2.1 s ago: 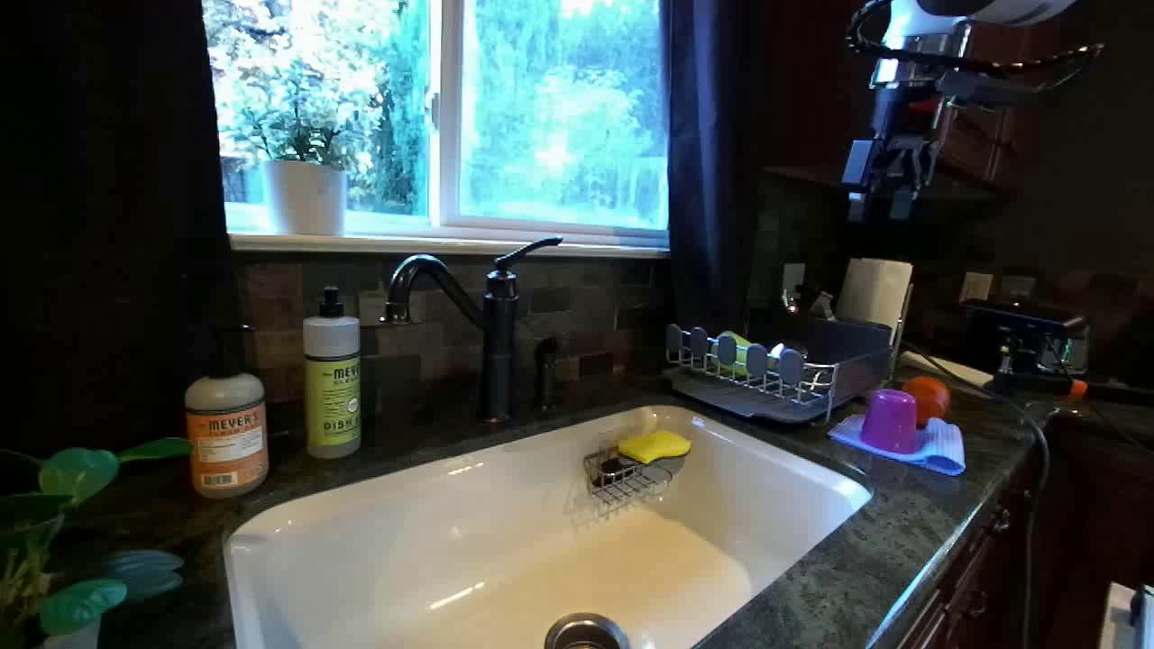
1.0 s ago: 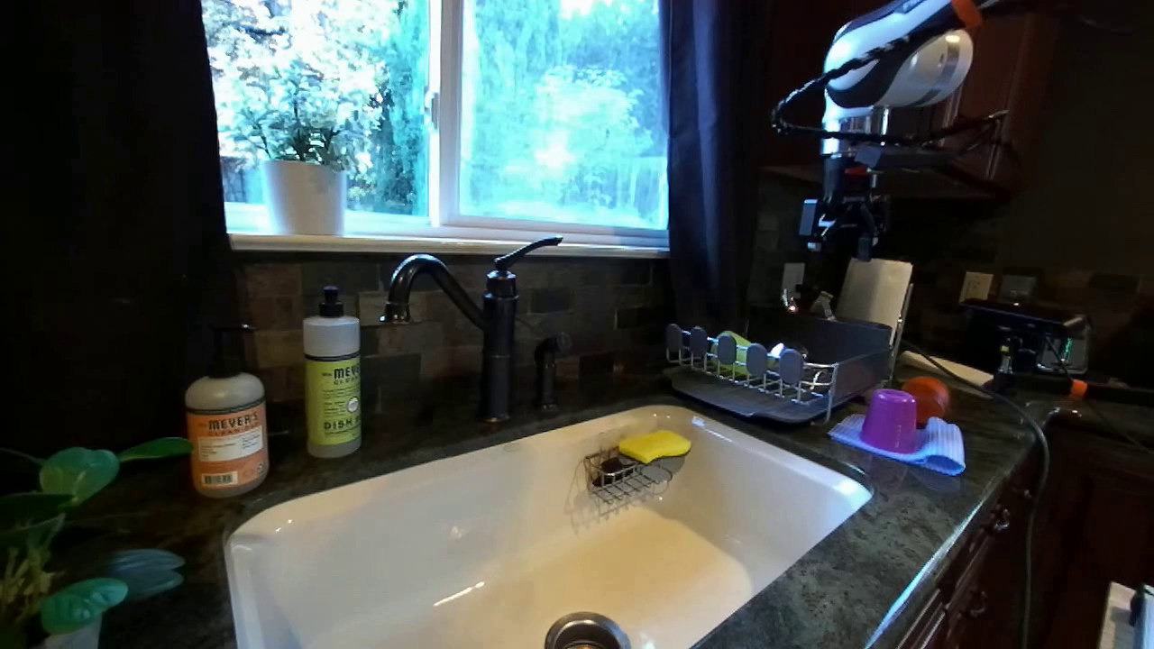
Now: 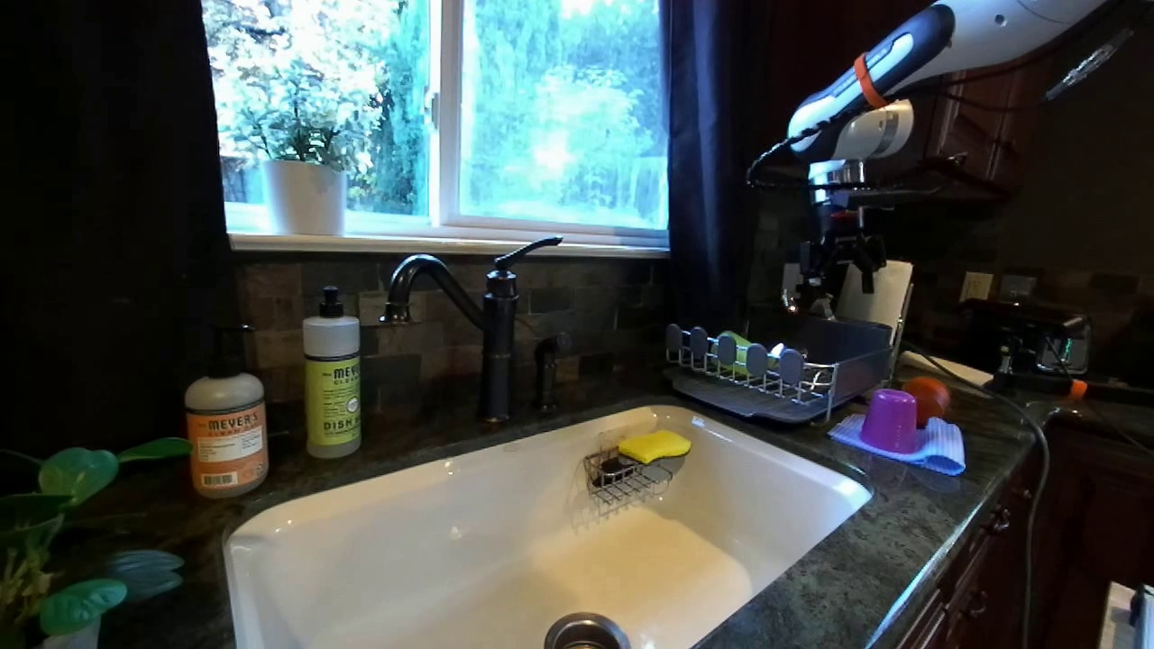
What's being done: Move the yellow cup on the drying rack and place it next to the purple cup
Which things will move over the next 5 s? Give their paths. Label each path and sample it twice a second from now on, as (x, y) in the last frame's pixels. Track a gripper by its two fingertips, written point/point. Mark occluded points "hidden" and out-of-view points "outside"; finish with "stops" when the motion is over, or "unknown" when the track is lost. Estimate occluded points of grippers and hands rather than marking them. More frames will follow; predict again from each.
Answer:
gripper: (869, 292)/(826, 298) (872, 321)/(843, 320) (852, 307)/(832, 301) (852, 309)/(832, 303) (814, 313)/(802, 302) (797, 328)/(795, 317) (775, 334)/(773, 331) (771, 349)/(765, 346) (772, 353)/(758, 348) (778, 358)/(756, 351) (790, 360)/(767, 351)

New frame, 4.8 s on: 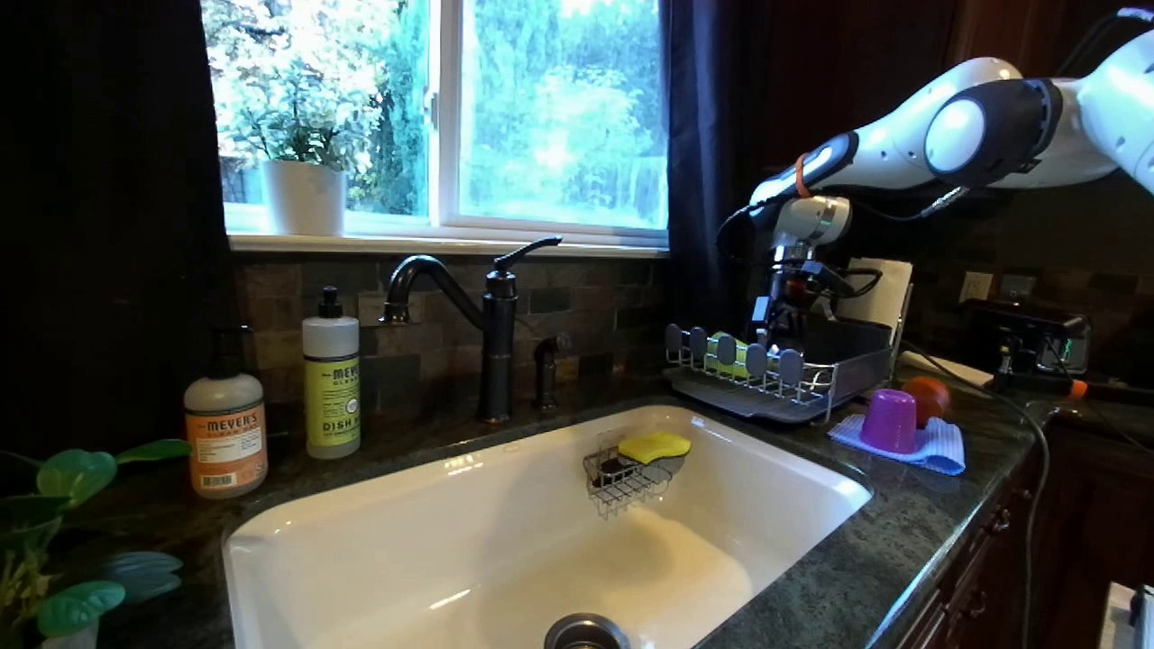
yellow-green plastic cup: (730, 357) (729, 357) (730, 353) (730, 353) (730, 353) (730, 353) (731, 353) (739, 353) (740, 352) (745, 340) (755, 305)
small metal can: (783, 361) (786, 354) (813, 377) stops
gripper: (790, 360)/(766, 351) (791, 356)/(767, 342) (796, 337)/(781, 321) (796, 333)/(782, 317) (767, 323)/(764, 310) (754, 325)/(757, 315) (727, 338)/(734, 335) (738, 345)/(744, 336) (743, 336)/(744, 334) (744, 324)/(744, 324) (747, 274)/(747, 274)

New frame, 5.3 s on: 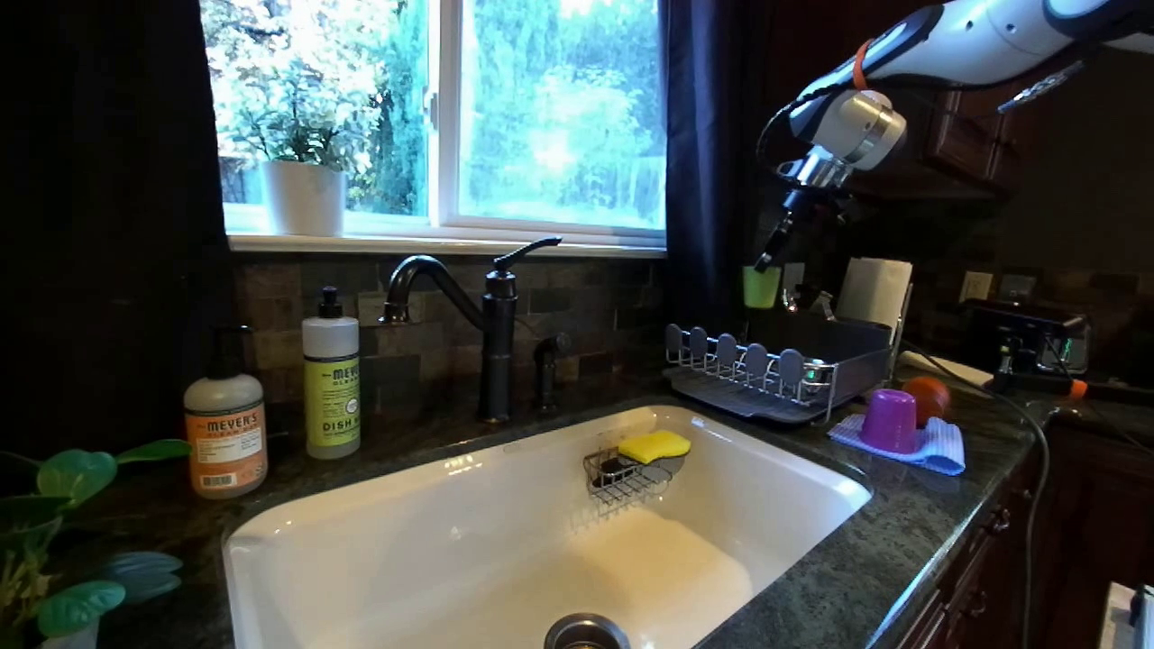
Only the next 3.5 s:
yellow-green plastic cup: (761, 287) (780, 280) (867, 298) (894, 335) (911, 375) (890, 389) (873, 413) (861, 422)
gripper: (760, 272)/(760, 272) (776, 264)/(776, 264) (865, 279)/(866, 279) (912, 298)/(912, 298) (910, 354)/(911, 354) (886, 369)/(887, 370) (869, 394)/(869, 395) (847, 407)/(846, 408)

